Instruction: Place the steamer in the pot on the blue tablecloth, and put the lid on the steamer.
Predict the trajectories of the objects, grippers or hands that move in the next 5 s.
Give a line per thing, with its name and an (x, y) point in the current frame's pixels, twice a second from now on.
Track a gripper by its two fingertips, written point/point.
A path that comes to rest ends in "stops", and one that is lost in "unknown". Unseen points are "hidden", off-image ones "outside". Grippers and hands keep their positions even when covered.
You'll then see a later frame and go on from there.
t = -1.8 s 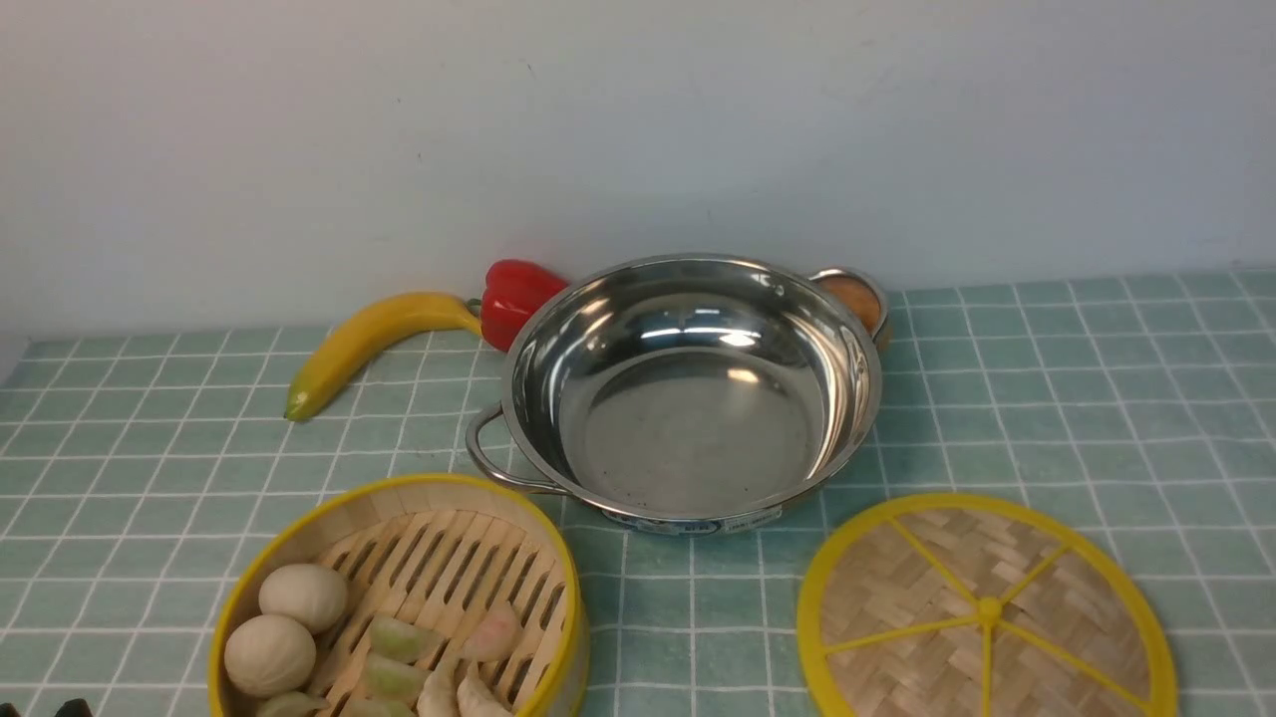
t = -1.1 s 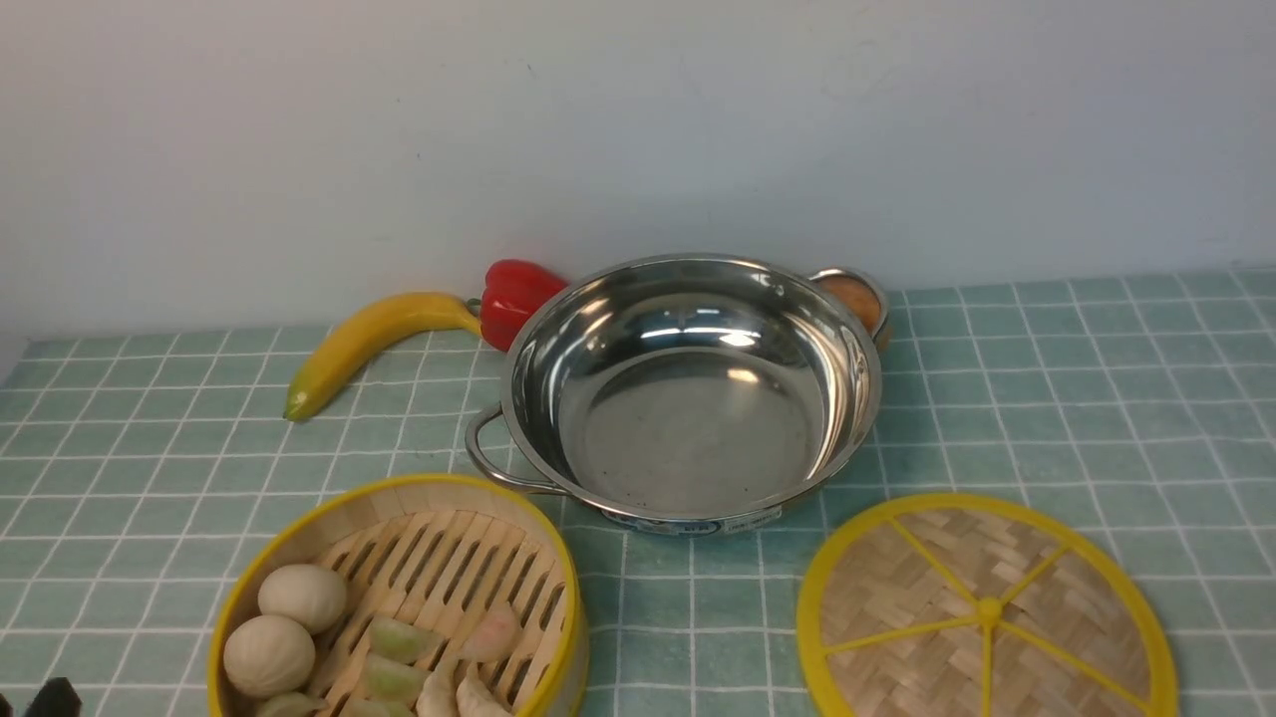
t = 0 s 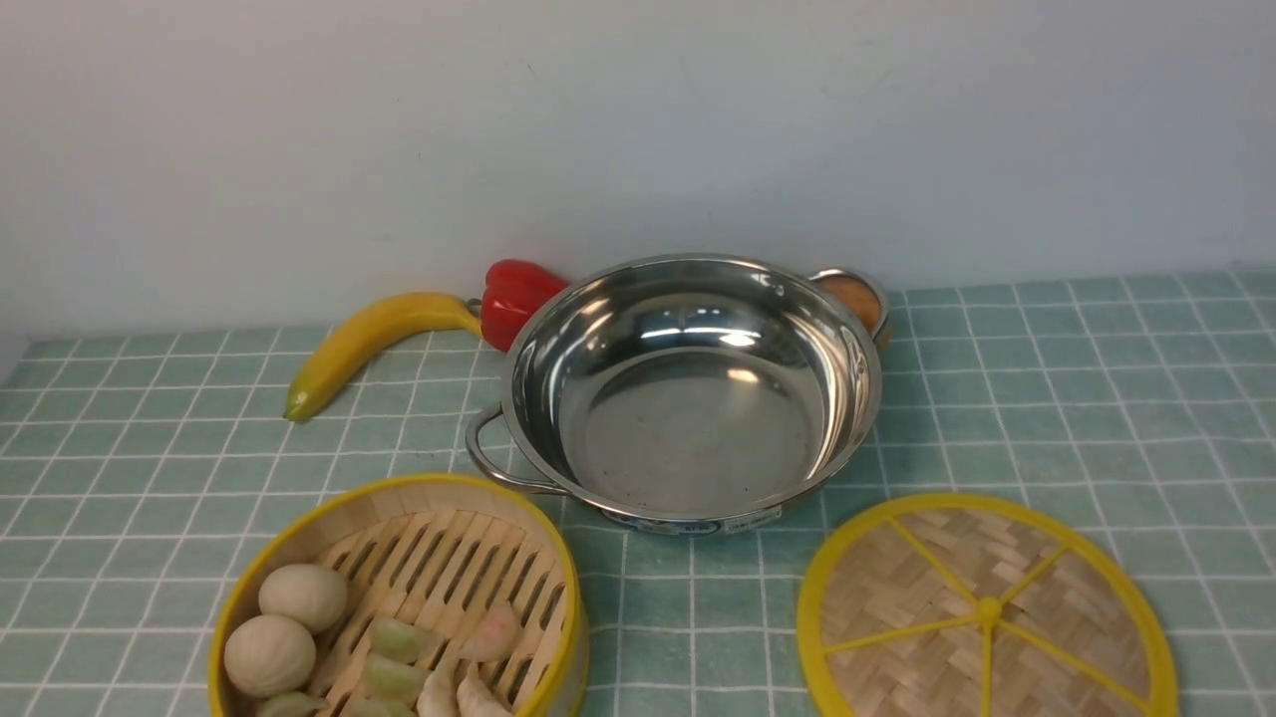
yellow-rimmed bamboo steamer with food: (399, 619) (399, 619) (399, 619) (399, 619) (399, 619) (399, 619) (399, 619) (399, 619) (399, 619) (358, 613) (333, 562)
robot's left gripper: outside outside outside outside/(23, 495) (70, 552)/(125, 553) (181, 583)/(224, 587) (200, 565)/(241, 570) (213, 589)/(253, 595) (229, 603)/(254, 607) (239, 616)/(258, 618) (114, 557)/(125, 559)
robot's right gripper: outside outside outside outside (1261, 555)/outside (1229, 595)/outside stops

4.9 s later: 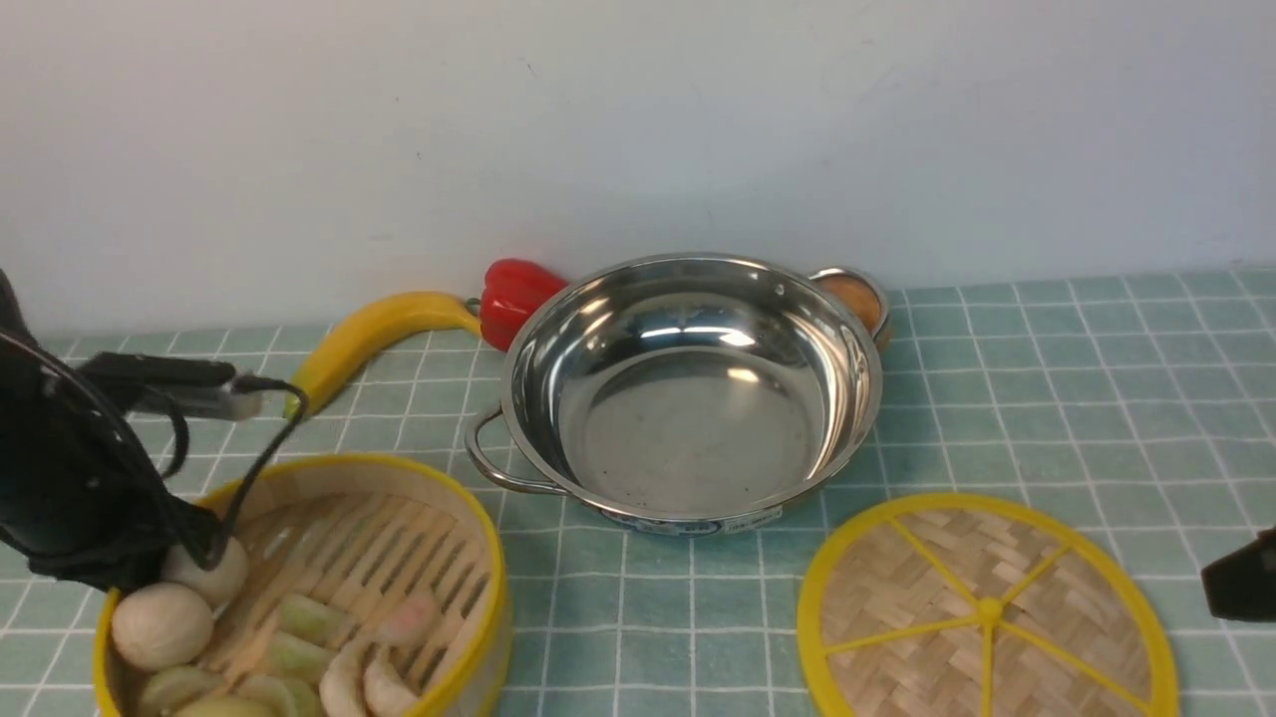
yellow-rimmed bamboo steamer with food: (303, 603) (454, 394) (601, 293) (683, 346) (684, 375) (690, 379) stops
robot's left gripper: (159, 594)/(169, 596) (152, 357)/(162, 359) (489, 204)/(497, 206) (548, 302)/(555, 303) (551, 328)/(558, 330) (567, 343)/(574, 345) (558, 343)/(566, 344) (560, 346)/(568, 347) (549, 344)/(584, 351) (510, 195)/(552, 205) outside
robot's right gripper: (1225, 592)/(1272, 596) (1225, 606)/(1272, 610) (1225, 613)/(1272, 617) (1208, 612)/(1254, 618) (1205, 612)/(1251, 618) (1206, 617)/(1251, 624) (1206, 618)/(1251, 624) (1206, 624)/(1252, 630) (1206, 626)/(1252, 632) (1196, 621)/(1241, 628) (1104, 508)/(1139, 518)

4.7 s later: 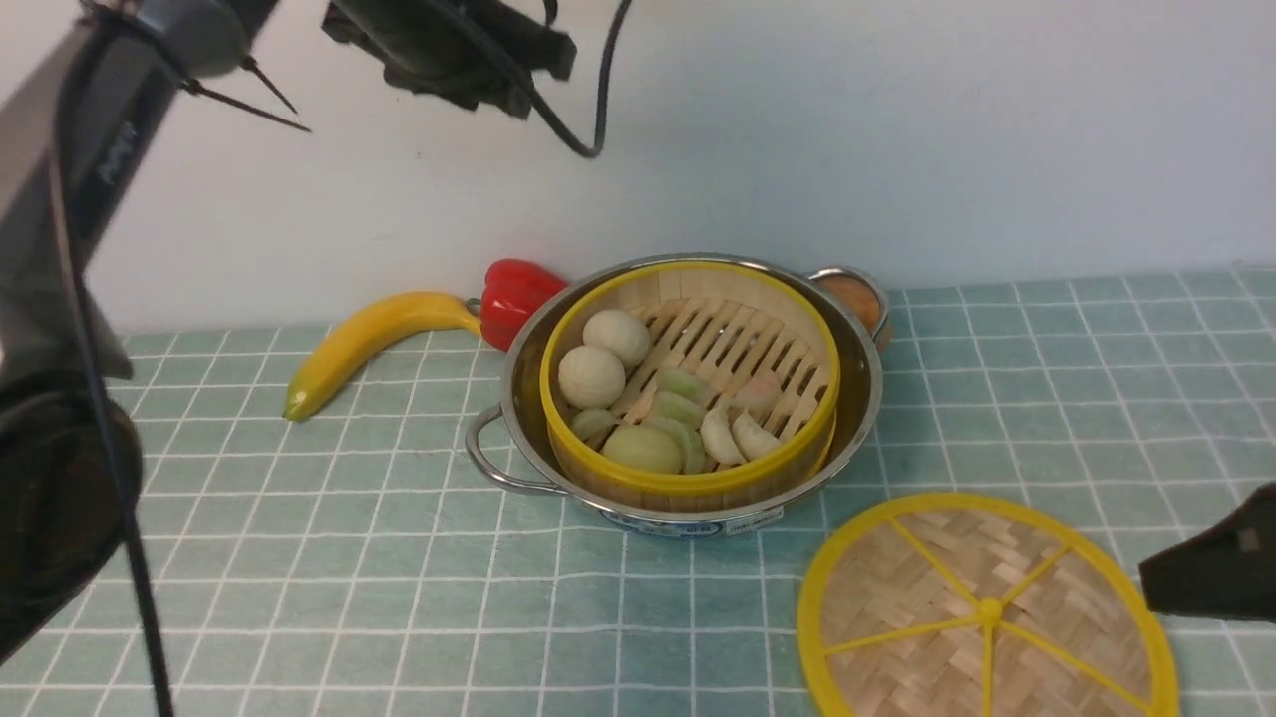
woven bamboo lid with yellow spokes: (987, 627) (987, 627) (987, 627) (987, 627) (987, 627) (1003, 641) (1022, 607) (870, 394) (725, 311) (702, 352) (701, 368)
robot's left gripper: (473, 76)/(517, 85) outside outside outside (81, 643)/(82, 644) stops
robot's right gripper: (1159, 587)/(1200, 595) (1022, 419)/(1045, 431) (965, 713)/(1000, 692) (982, 561)/(1025, 548) (977, 613)/(1017, 600) (979, 620)/(1018, 605) (1064, 652)/(1090, 642) (874, 293)/(900, 287) (733, 274)/(753, 270) (707, 322)/(726, 316) (704, 333)/(723, 327)

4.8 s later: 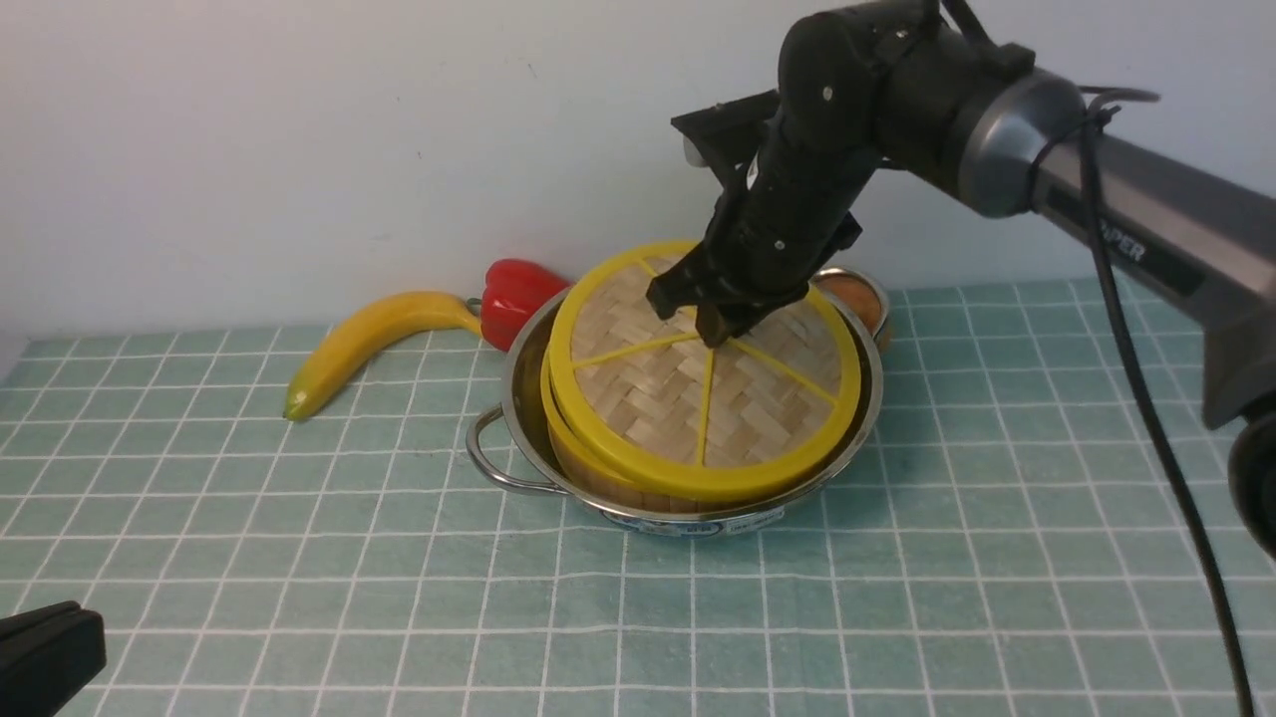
woven bamboo lid with yellow spokes: (704, 370) (697, 363) (690, 356) (686, 351) (700, 353) (692, 361) (702, 359) (709, 358) (706, 362) stops
robot's right gripper: (707, 334)/(726, 328) (684, 321)/(703, 315) (679, 310)/(697, 303) (685, 310)/(704, 303) (699, 310)/(718, 303) (688, 314)/(706, 307) (716, 316)/(734, 308) (706, 313)/(724, 305) (701, 321)/(719, 313) (700, 322)/(717, 315) (695, 331)/(713, 323)

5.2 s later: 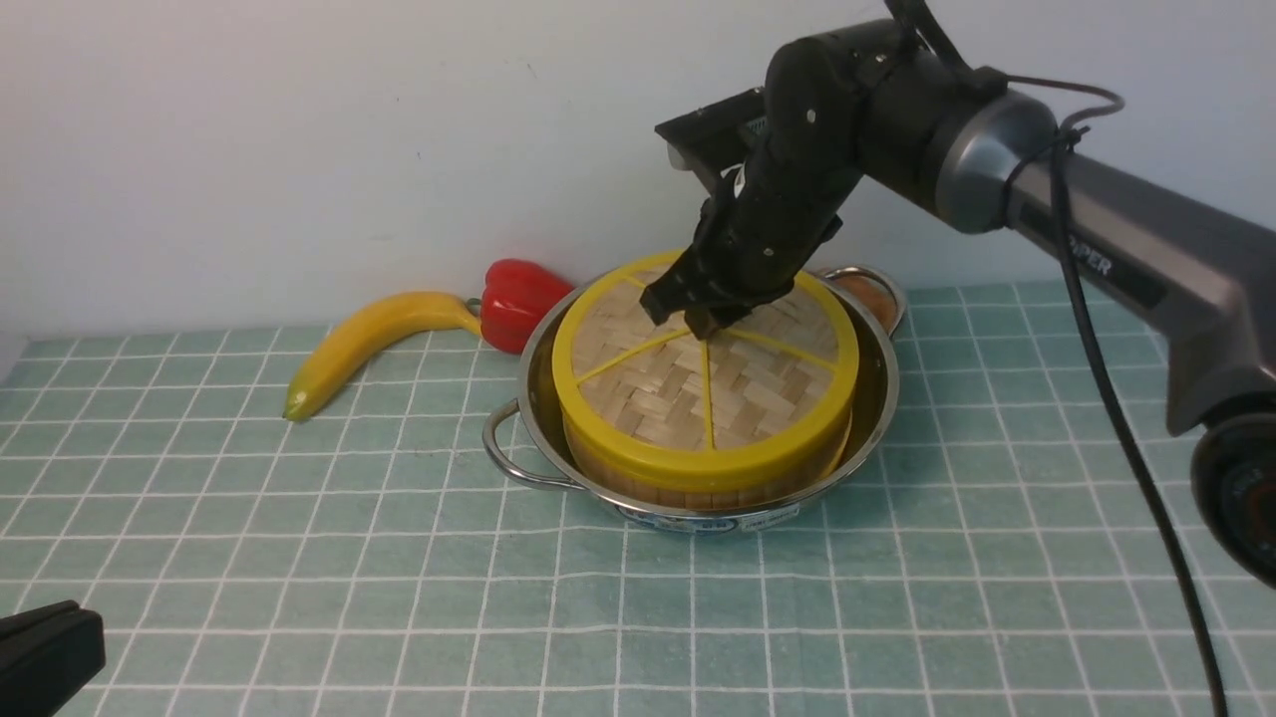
robot's left gripper: (75, 634)/(81, 638) (75, 634)/(81, 637) outside (164, 472)/(173, 477) (179, 474)/(189, 479) (165, 471)/(180, 478) outside (16, 626)/(46, 634) outside outside outside
robot's right gripper: (695, 331)/(713, 323) (657, 216)/(731, 191) outside outside outside outside outside outside outside outside outside

